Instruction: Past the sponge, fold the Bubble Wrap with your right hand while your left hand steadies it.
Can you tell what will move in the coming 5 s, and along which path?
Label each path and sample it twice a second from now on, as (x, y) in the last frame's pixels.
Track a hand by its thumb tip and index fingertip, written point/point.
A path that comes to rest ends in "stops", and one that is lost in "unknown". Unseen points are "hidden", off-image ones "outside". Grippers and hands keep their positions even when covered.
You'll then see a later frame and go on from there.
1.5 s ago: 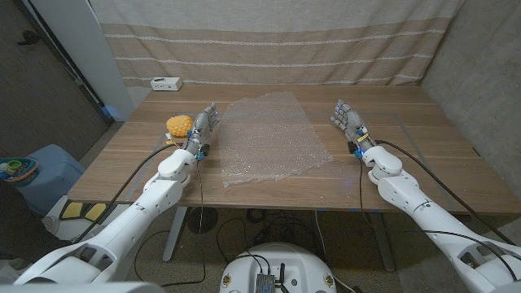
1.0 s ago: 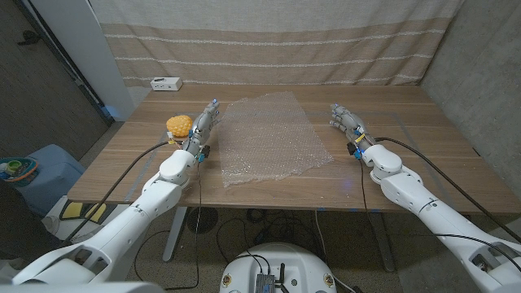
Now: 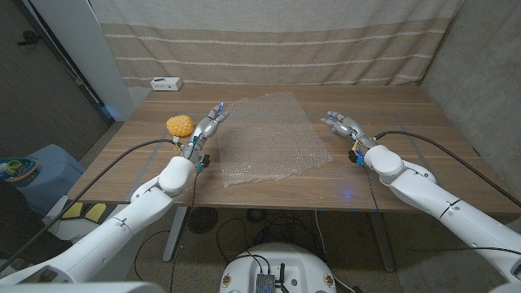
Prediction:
left robot hand: (228, 113)/(222, 103) (232, 121)/(224, 109) (235, 129)/(226, 114) (238, 137)/(230, 119) (240, 146)/(235, 128) (240, 151)/(237, 133) (239, 153)/(236, 135) (241, 157)/(236, 139) (243, 161)/(236, 143) (242, 166)/(237, 148) (241, 170)/(238, 154)
right robot hand: (326, 121)/(329, 113) (325, 129)/(328, 118) (325, 137)/(327, 124) (325, 146)/(325, 130) (325, 154)/(324, 139) (324, 161)/(326, 147) (324, 165)/(322, 148) (321, 163)/(318, 149) (317, 159)/(315, 151) stops

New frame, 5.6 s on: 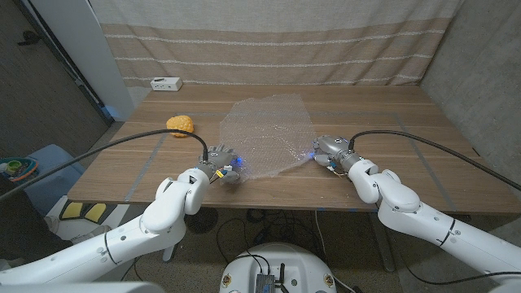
left robot hand: (239, 176)/(239, 160) (244, 174)/(243, 156) (244, 177)/(245, 163) (245, 176)/(247, 168) (245, 173)/(244, 168) (246, 168)/(246, 161) (247, 162)/(250, 153) (250, 157)/(254, 146) (246, 148)/(247, 138) (233, 139)/(233, 131) (222, 131)/(224, 125)
right robot hand: (314, 157)/(314, 151) (316, 154)/(315, 148) (317, 151)/(317, 145) (318, 148)/(319, 143) (319, 147)/(319, 142) (323, 145)/(323, 140) (327, 143)/(328, 138) (331, 138)/(333, 133) (334, 128)/(336, 123) (330, 118)/(332, 112) (323, 108)/(324, 103)

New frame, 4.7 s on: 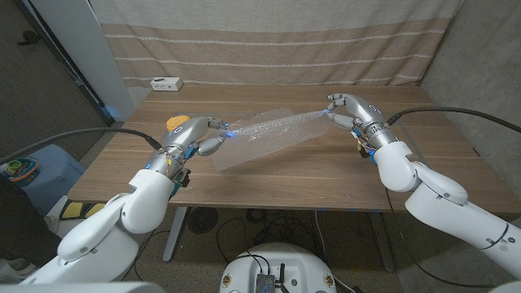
clear bubble wrap sheet: (269, 138) (267, 134) (265, 129) (265, 126) (264, 124) (263, 126) (262, 128) stops
left robot hand: (227, 135)/(228, 129) (219, 128)/(221, 123) (217, 120)/(218, 116) (217, 116)/(219, 112) (218, 112)/(219, 108) (220, 114)/(220, 109) (222, 117)/(222, 112) (225, 120)/(223, 114) (227, 121)/(222, 108) (229, 118)/(223, 101) (232, 115)/(225, 97)
right robot hand: (327, 114)/(329, 108) (320, 104)/(321, 99) (313, 92)/(315, 87) (307, 89)/(308, 84) (301, 86)/(302, 81) (298, 90)/(299, 85) (295, 95)/(297, 91) (293, 101)/(295, 96) (295, 100)/(297, 94) (301, 97)/(301, 91) (305, 95)/(303, 89)

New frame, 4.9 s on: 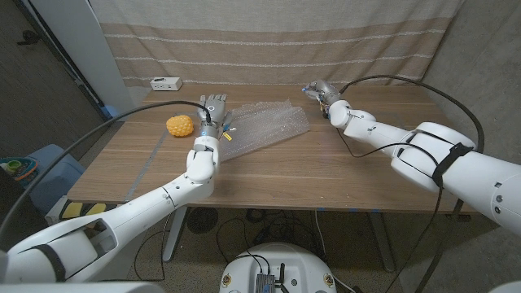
left robot hand: (230, 114)/(224, 95) (238, 118)/(232, 104) (245, 122)/(240, 112) (251, 125)/(246, 119) (252, 128)/(247, 123) (252, 132)/(247, 127) (252, 135)/(246, 131) (251, 136)/(245, 131) (248, 130)/(244, 121) (245, 126)/(239, 113) (247, 128)/(240, 115)
right robot hand: (306, 94)/(304, 89) (300, 96)/(300, 91) (294, 98)/(295, 93) (288, 102)/(291, 96) (283, 110)/(284, 102) (280, 118)/(279, 108) (277, 124)/(276, 114) (275, 128)/(276, 117) (275, 125)/(274, 116) (275, 119)/(272, 112) (283, 122)/(280, 112)

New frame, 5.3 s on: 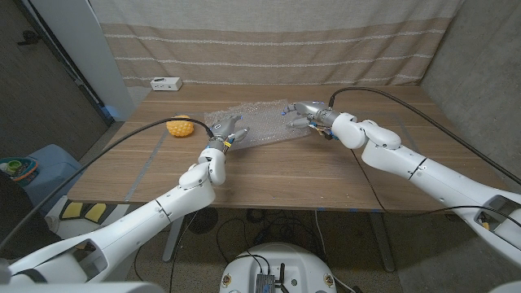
clear bubble wrap sheet: (256, 125) (256, 125) (256, 125) (255, 124) (254, 124) (255, 124) (254, 121) (248, 116) (242, 118) stops
left robot hand: (248, 129)/(240, 116) (248, 130)/(242, 121) (246, 132)/(239, 126) stops
right robot hand: (287, 125)/(284, 112) (292, 133)/(287, 119) (291, 142)/(285, 120) (288, 139)/(281, 120) (285, 133)/(279, 120) (281, 127)/(277, 119) (273, 122)/(267, 112) (262, 121)/(254, 110) (256, 128)/(245, 113) (252, 124)/(239, 104) (253, 107)/(256, 87)

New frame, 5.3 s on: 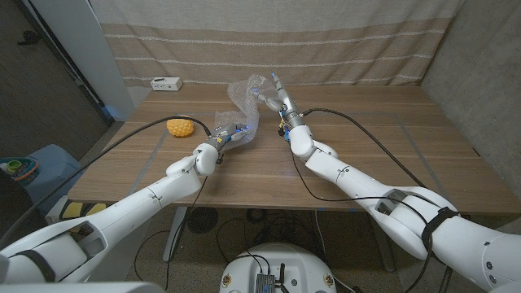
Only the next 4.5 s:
clear bubble wrap sheet: (243, 113) (244, 113) (246, 112) (240, 115) (239, 117) (239, 117) (240, 117) (240, 117) (242, 121) (243, 129)
right robot hand: (255, 94)/(272, 75) (264, 89)/(274, 85) (275, 79)/(269, 88) (277, 70)/(259, 79) (271, 79)/(256, 78) (271, 77)/(269, 61) (281, 76)/(284, 56) (286, 89)/(285, 73) (284, 94)/(281, 79) (283, 96)/(279, 81)

